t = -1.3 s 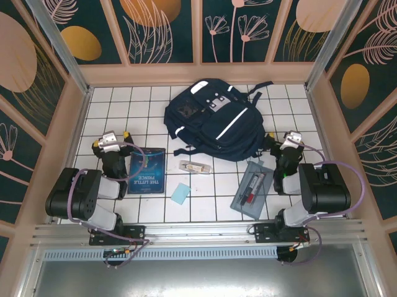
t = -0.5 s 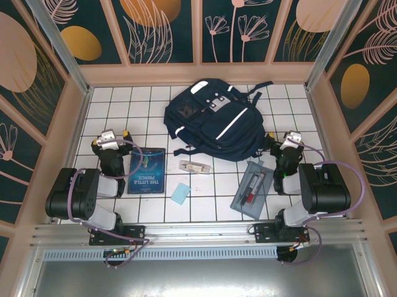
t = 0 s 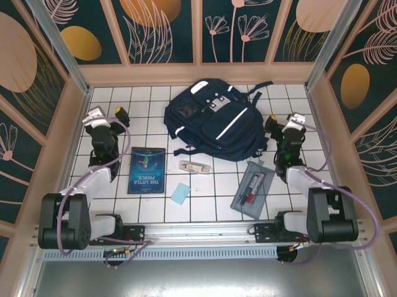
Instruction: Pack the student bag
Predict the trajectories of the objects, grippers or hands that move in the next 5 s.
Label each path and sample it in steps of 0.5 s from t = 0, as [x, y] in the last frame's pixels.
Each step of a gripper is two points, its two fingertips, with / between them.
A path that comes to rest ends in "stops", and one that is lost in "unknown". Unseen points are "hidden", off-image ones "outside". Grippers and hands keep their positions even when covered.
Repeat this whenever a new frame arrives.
navy blue backpack: [215, 120] [216, 119] [217, 119] [218, 118] [211, 113] [206, 109] [206, 109] [206, 110] [205, 110] [207, 109] [213, 109]
robot's left gripper: [97, 120]/[118, 111] [151, 133]/[163, 121] [176, 138]/[184, 125] [186, 129]/[186, 129] [180, 130]/[180, 130] [182, 120]/[182, 120] [182, 119]/[182, 119] [180, 120]/[180, 120] [180, 124]/[180, 124] [180, 123]/[180, 122] [183, 117]/[183, 117]
robot's right gripper: [286, 122]/[306, 131] [269, 133]/[285, 147] [259, 139]/[273, 154] [257, 139]/[271, 153] [247, 114]/[262, 125] [256, 113]/[276, 122] [213, 134]/[225, 138] [200, 132]/[211, 135] [204, 131]/[204, 131] [220, 134]/[220, 134] [239, 137]/[239, 137]

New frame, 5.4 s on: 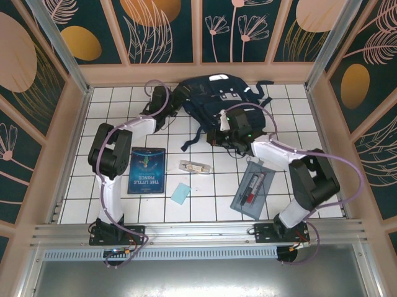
navy blue backpack: [223, 111] [222, 112] [220, 112] [218, 112] [216, 110] [213, 109] [207, 108] [207, 108] [206, 109] [201, 110] [200, 110]
robot's left gripper: [179, 105]/[186, 93] [172, 129]/[180, 114] [189, 124]/[191, 118] [191, 122]/[191, 122] [191, 119]/[191, 119] [171, 114]/[180, 101] [162, 128]/[169, 112] [181, 124]/[181, 122] [178, 121]/[178, 120] [169, 123]/[170, 122] [168, 122]/[169, 121]
robot's right gripper: [217, 136]/[217, 136] [201, 129]/[201, 129] [199, 133]/[200, 133] [217, 138]/[218, 138] [238, 140]/[239, 140] [202, 130]/[202, 130] [189, 116]/[189, 117] [189, 120]/[189, 121] [214, 136]/[214, 136] [246, 138]/[246, 138] [218, 138]/[225, 140]

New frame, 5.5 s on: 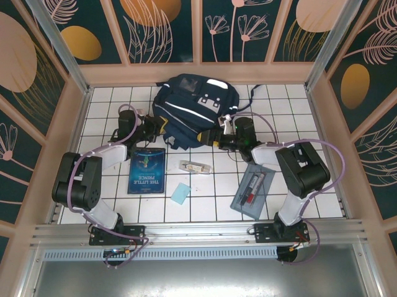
navy blue backpack: [195, 110] [194, 110] [190, 110] [187, 110] [185, 110] [183, 110] [180, 110] [182, 109] [183, 109] stops
robot's right gripper: [204, 133]/[216, 138] [206, 138]/[217, 144] [202, 126]/[212, 132] [198, 128]/[209, 133] [199, 131]/[210, 137] [197, 124]/[209, 129] [192, 128]/[204, 132] [194, 129]/[205, 131] [196, 131]/[201, 132] [205, 132]/[205, 132] [212, 135]/[212, 135]

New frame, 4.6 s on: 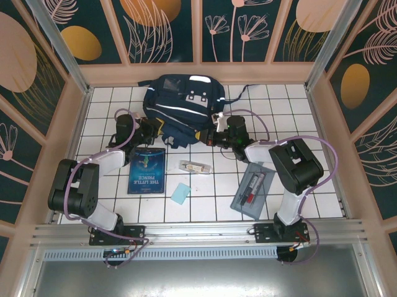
navy blue backpack: [184, 109] [185, 107] [186, 104] [187, 102] [199, 108] [206, 110] [207, 108] [205, 111] [213, 112] [218, 113] [218, 113]
robot's left gripper: [162, 126]/[162, 125] [162, 123]/[162, 122] [166, 119]/[167, 118] [167, 108]/[169, 101] [167, 114]/[168, 113] [172, 119]/[172, 118] [168, 112]/[169, 110] [168, 115]/[168, 114] [176, 121]/[176, 119] [169, 129]/[182, 117] [126, 161]/[145, 150]
robot's right gripper: [205, 132]/[205, 132] [214, 135]/[214, 135] [217, 134]/[217, 134] [203, 128]/[203, 128] [201, 125]/[201, 125] [210, 145]/[210, 145] [238, 137]/[238, 137] [250, 133]/[250, 133] [247, 121]/[265, 128] [217, 128]/[235, 134] [173, 151]/[183, 152]

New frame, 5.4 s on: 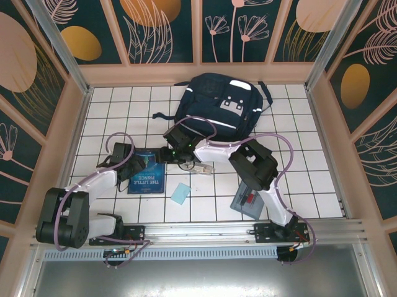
blue Little Prince book: [147, 171] [153, 166] [163, 145] [173, 125] [176, 115] [174, 112] [174, 109] [176, 107] [192, 106] [254, 111] [264, 126]
robot's left gripper: [127, 174]/[139, 166] [136, 170]/[140, 166] [137, 169]/[142, 163] [146, 140]/[157, 129] [167, 118]/[171, 112] [170, 116]/[171, 115] [162, 101]/[162, 100] [163, 107]/[163, 106] [173, 106]/[179, 95] [180, 103]/[193, 100] [185, 118]/[192, 117]
robot's right gripper: [167, 154]/[178, 154] [167, 153]/[176, 154] [167, 158]/[169, 159] [183, 129]/[184, 129] [192, 112]/[193, 112] [192, 113]/[195, 115] [193, 125]/[204, 134] [191, 110]/[196, 117] [208, 114]/[209, 115] [269, 127]/[270, 128] [274, 139]/[276, 140]

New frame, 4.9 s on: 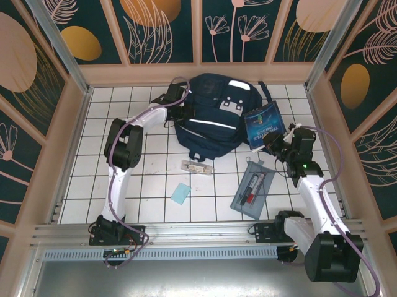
navy blue backpack: [217, 115] [224, 119] [225, 116] [225, 114] [226, 111] [225, 111] [222, 112] stops
blue Little Prince book: [264, 126] [264, 126] [255, 131] [246, 136] [236, 141] [230, 149] [233, 139] [231, 124] [222, 113] [218, 111] [218, 112]
robot's left gripper: [184, 117]/[190, 116] [197, 125]/[197, 125] [205, 107]/[205, 106] [202, 97]/[203, 97] [202, 95]/[202, 94] [201, 92]/[201, 91] [198, 99]/[198, 99] [197, 97]/[197, 97] stops
robot's right gripper: [275, 139]/[276, 140] [274, 139]/[276, 140] [275, 129]/[276, 130] [262, 141]/[262, 142] [250, 149]/[250, 151] [240, 158]/[240, 159] [250, 146]/[250, 147] [239, 129]/[240, 130] [230, 114]/[230, 115] [222, 110]/[223, 119] [237, 113]/[245, 129]

